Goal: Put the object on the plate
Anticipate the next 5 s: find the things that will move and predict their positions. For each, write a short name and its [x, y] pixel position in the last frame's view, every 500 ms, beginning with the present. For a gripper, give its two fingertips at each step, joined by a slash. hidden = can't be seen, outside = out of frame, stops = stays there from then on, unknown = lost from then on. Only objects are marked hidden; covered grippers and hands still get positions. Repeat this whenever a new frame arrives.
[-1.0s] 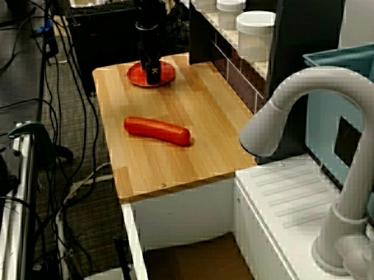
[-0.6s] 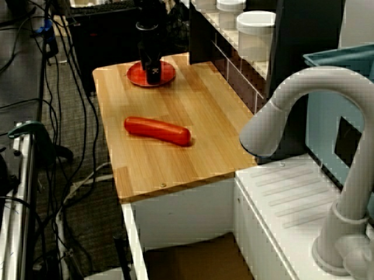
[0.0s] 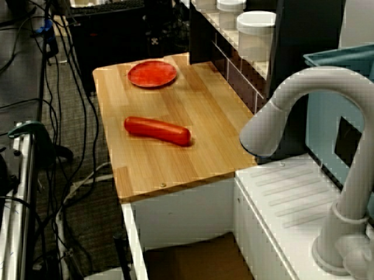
red sausage: [158, 131] [158, 131] [158, 131] [158, 131] [160, 129] [164, 125] [162, 117] [153, 97] [144, 65] [139, 40] [146, 51]
black robot gripper: [154, 54]/[151, 41] [141, 81]/[148, 65] [146, 101]/[156, 83] [147, 112]/[159, 94] [149, 120]/[161, 101] [155, 134]/[165, 113] [154, 129]/[162, 112] [147, 108]/[152, 94] [141, 76]/[142, 64] [137, 50]/[135, 40] [144, 62]/[142, 51]

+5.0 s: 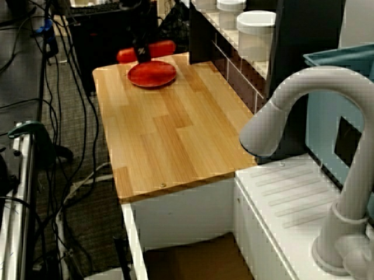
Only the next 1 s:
red sausage: [146, 51] [138, 66] [139, 70]
black robot gripper: [144, 62]/[142, 51] [135, 76]/[134, 65] [136, 78]/[134, 68]

